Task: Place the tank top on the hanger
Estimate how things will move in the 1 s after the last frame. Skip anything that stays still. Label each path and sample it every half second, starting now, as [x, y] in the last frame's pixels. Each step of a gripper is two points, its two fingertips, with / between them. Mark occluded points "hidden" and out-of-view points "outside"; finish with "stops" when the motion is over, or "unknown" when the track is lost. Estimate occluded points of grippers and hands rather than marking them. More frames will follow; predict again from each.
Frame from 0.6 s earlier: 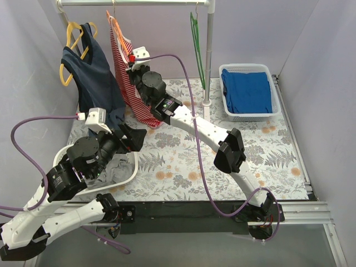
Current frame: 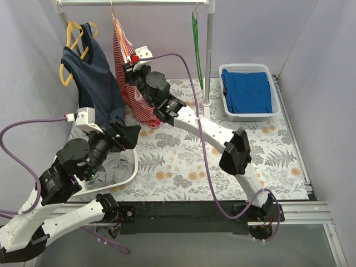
robot's left gripper: [120, 127]/[140, 125] [111, 113]/[131, 110] [147, 118]/[168, 118]
robot's right gripper: [123, 64]/[132, 60] [130, 65]/[149, 57] [175, 113]/[192, 105]

